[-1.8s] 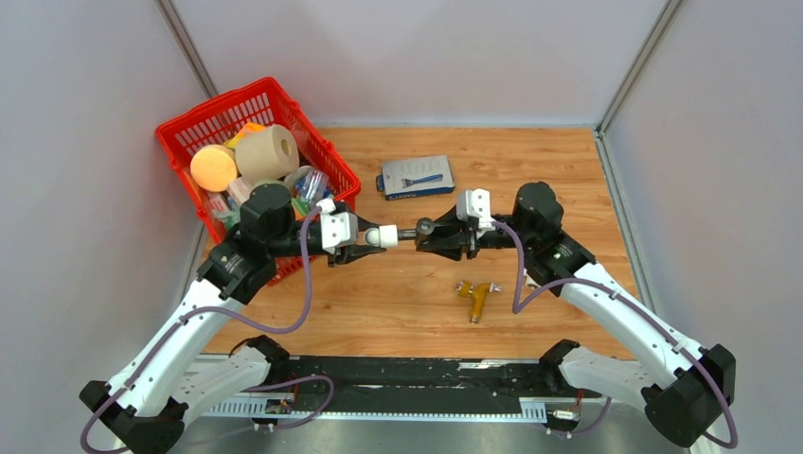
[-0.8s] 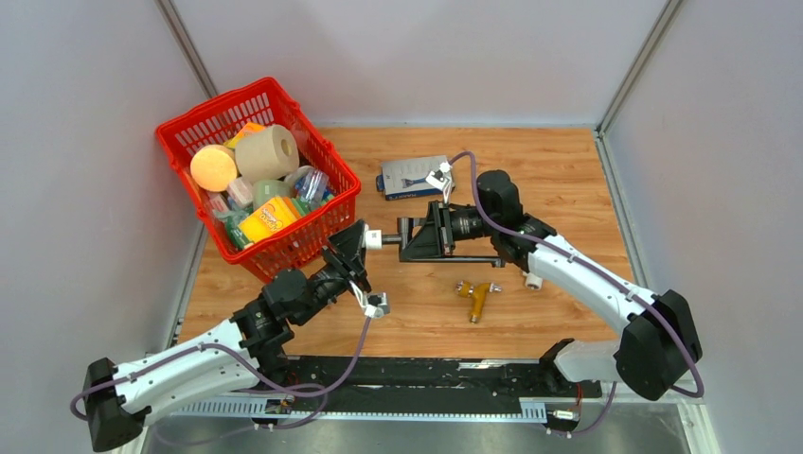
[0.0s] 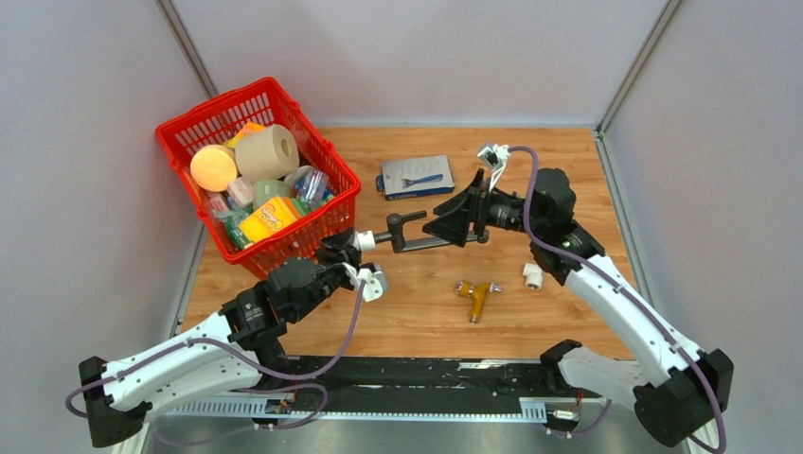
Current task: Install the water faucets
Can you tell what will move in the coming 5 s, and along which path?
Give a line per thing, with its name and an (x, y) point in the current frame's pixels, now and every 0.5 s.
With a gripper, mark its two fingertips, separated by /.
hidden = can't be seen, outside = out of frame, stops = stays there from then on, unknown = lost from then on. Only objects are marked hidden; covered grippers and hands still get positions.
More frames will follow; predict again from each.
dark metal faucet: (427, 236) (432, 240) (437, 245) (442, 250) (443, 256) (442, 255) (437, 261) (442, 250) stops
white pipe elbow fitting: (363, 241) (373, 244) (383, 247) (392, 250) (392, 252) (386, 253) (382, 260) (386, 238) (382, 231) stops
robot's left gripper: (355, 230)/(360, 243) (368, 242)/(374, 256) (377, 243)/(384, 257) (383, 248)/(389, 261) (385, 249)/(392, 261) (383, 247)/(387, 262) (373, 245)/(377, 275) (342, 210)/(367, 222) (356, 224)/(375, 212) (365, 228)/(380, 213) (368, 229)/(382, 215)
robot's right gripper: (423, 227)/(433, 211) (438, 269)/(448, 226) (410, 293)/(416, 258) (414, 269)/(419, 247) (412, 260)/(415, 250) (412, 261)/(414, 249) (408, 276)/(407, 263) (414, 257)/(416, 246) (407, 246)/(411, 236) (405, 246)/(408, 236) (402, 250)/(406, 240)

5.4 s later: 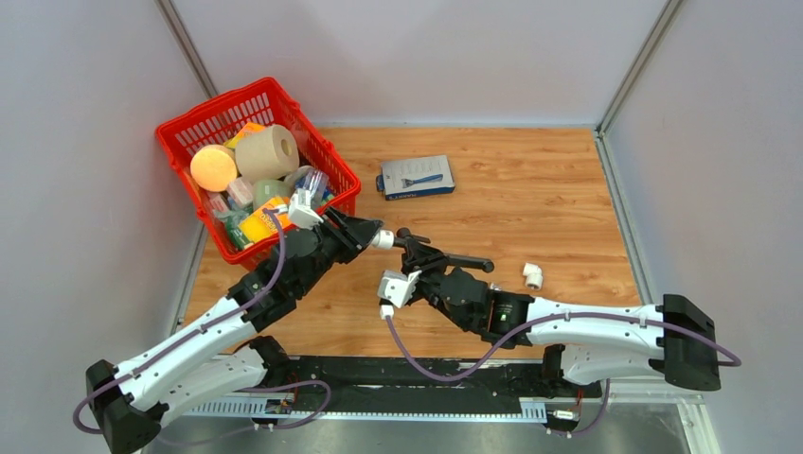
white pipe elbow fitting: (379, 238) (383, 237) (393, 244) (395, 238) (392, 231) (388, 230) (387, 230) (388, 235) (386, 256) (400, 231) (398, 228)
robot's left gripper: (371, 228)/(381, 221) (380, 220)/(390, 228) (406, 246)/(407, 269) (380, 215)/(394, 243) (375, 215)/(395, 215) (373, 223)/(393, 218) (378, 227)/(397, 222) (385, 228)/(398, 235) (389, 251)/(390, 274) (355, 203)/(383, 231) (361, 207)/(392, 218)
robot's right gripper: (403, 254)/(406, 244) (405, 256)/(409, 244) (411, 274)/(412, 261) (415, 256)/(418, 243) (408, 252)/(412, 241) (406, 244)/(410, 234) (407, 244)/(411, 234) (409, 249)/(412, 238) (411, 270)/(411, 257) (423, 246)/(427, 234) (417, 245)/(421, 233)

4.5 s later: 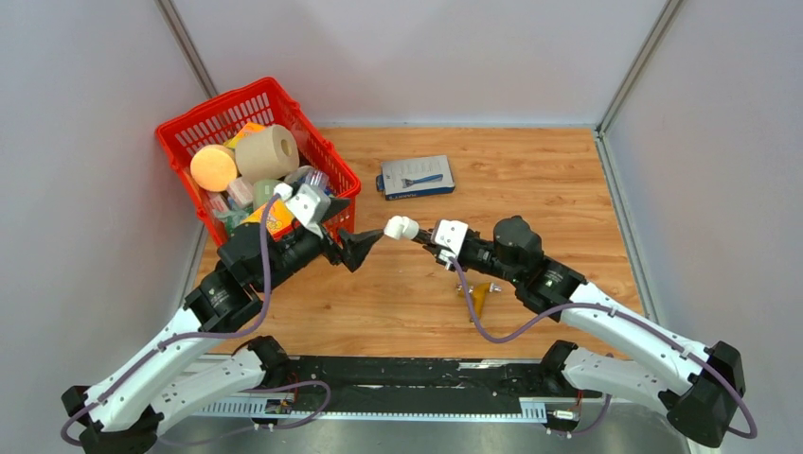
dark metal faucet: (448, 246) (446, 243) (444, 246) (440, 258) (434, 278) (437, 265) (439, 251) (441, 239) (434, 239) (427, 241) (422, 247)
white pipe elbow fitting: (401, 228) (398, 228) (397, 231) (394, 245) (389, 270) (389, 253) (390, 236) (389, 221) (379, 221) (377, 218) (379, 213)
robot's left gripper: (354, 202)/(383, 229) (362, 208)/(392, 218) (382, 219)/(403, 225) (395, 232)/(404, 239) (392, 263)/(392, 280) (363, 208)/(388, 233) (365, 218)/(394, 216) (373, 226)/(394, 216) (384, 220)/(391, 216) (382, 215)/(388, 219) (379, 204)/(387, 209)
robot's right gripper: (423, 246)/(427, 234) (417, 245)/(421, 234) (412, 247)/(416, 236) (414, 257)/(417, 245) (410, 284)/(408, 271) (415, 257)/(417, 245) (409, 246)/(414, 236) (410, 237)/(415, 229) (406, 237)/(410, 230) (402, 243)/(405, 231) (400, 248)/(413, 212)

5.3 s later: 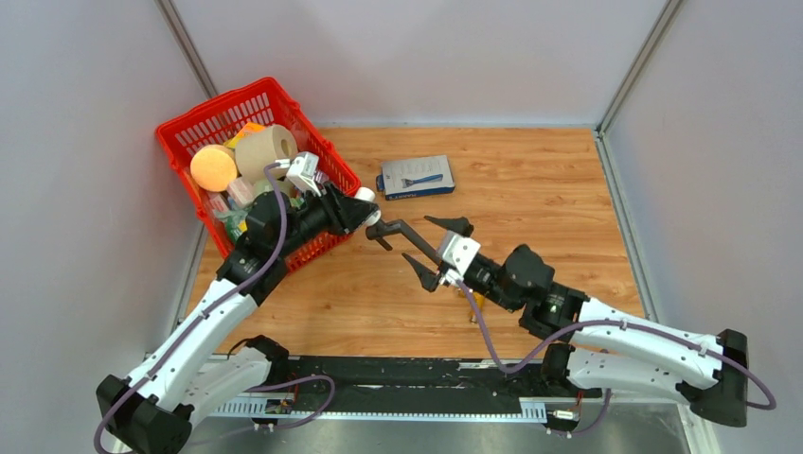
white pipe elbow fitting: (369, 206) (361, 202) (364, 204) (380, 206) (379, 206) (371, 195) (369, 198) (369, 199) (375, 197) (382, 211) (384, 218)
robot's left gripper: (366, 203)/(375, 203) (359, 199)/(367, 197) (364, 201)/(371, 202) (386, 200)/(389, 212) (385, 206)/(388, 218) (370, 190)/(379, 193) (366, 195)/(376, 195) (367, 196)/(377, 197) (378, 194)/(386, 201) (387, 205)/(392, 215) (389, 213)/(394, 224)
robot's right gripper: (403, 254)/(423, 219) (406, 245)/(430, 225) (415, 224)/(416, 223) (412, 222)/(413, 218) (400, 236)/(407, 212) (419, 233)/(439, 209) (372, 266)/(395, 236) (366, 240)/(382, 226) (387, 237)/(396, 222) (403, 234)/(406, 221) (411, 230)/(412, 214)

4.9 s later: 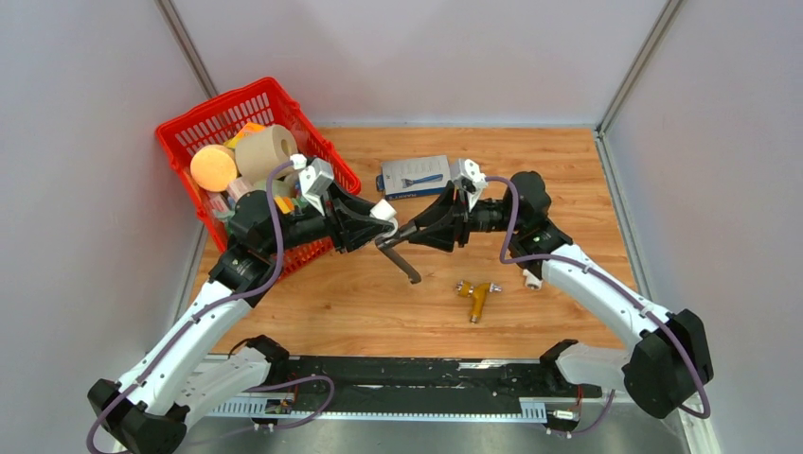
dark metal faucet: (399, 252) (405, 255) (400, 250) (396, 246) (400, 244) (406, 248) (408, 256) (402, 255) (395, 255) (401, 250) (414, 258)
white pipe elbow fitting: (384, 218) (383, 215) (373, 211) (366, 208) (368, 202) (377, 211) (381, 223) (376, 218) (370, 213) (373, 214) (388, 223)
robot's left gripper: (389, 213)/(394, 225) (386, 209)/(393, 216) (371, 206)/(380, 207) (362, 203)/(372, 203) (362, 200)/(372, 201) (383, 209)/(391, 219) (391, 227)/(393, 240) (388, 221)/(395, 227) (369, 210)/(379, 212) (372, 210)/(381, 212) (389, 217)/(395, 222)
robot's right gripper: (410, 235)/(410, 222) (422, 210)/(437, 187) (383, 253)/(407, 223) (373, 252)/(397, 232) (381, 236)/(390, 229) (399, 246)/(403, 235) (402, 260)/(399, 251) (407, 220)/(420, 198) (391, 257)/(411, 229) (396, 240)/(410, 220) (402, 228)/(408, 220)

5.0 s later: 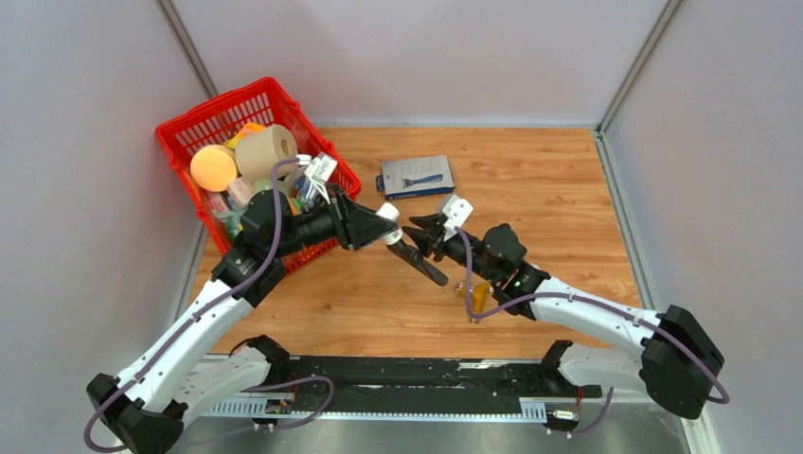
dark metal faucet: (415, 258) (390, 243) (396, 244) (398, 245) (388, 249) (377, 253) (374, 254) (373, 253) (384, 254) (400, 256) (399, 249)
white pipe elbow fitting: (389, 223) (368, 213) (371, 214) (373, 214) (367, 214) (361, 214) (357, 214) (355, 214) (362, 216) (375, 219) (378, 228)
robot's left gripper: (389, 217)/(395, 222) (366, 209)/(375, 210) (367, 207)/(376, 209) (377, 211)/(384, 218) (383, 217)/(386, 231) (363, 211)/(372, 216) (353, 207)/(363, 208) (351, 210)/(362, 210) (359, 204)/(370, 208) (377, 217)/(385, 226) (382, 227)/(389, 235)
robot's right gripper: (402, 227)/(408, 219) (420, 224)/(438, 203) (394, 252)/(406, 224) (395, 244)/(396, 240) (392, 245)/(391, 239) (406, 228)/(421, 205) (363, 266)/(386, 241) (353, 246)/(369, 233) (365, 238)/(373, 229) (386, 243)/(388, 233) (400, 226)/(407, 206)

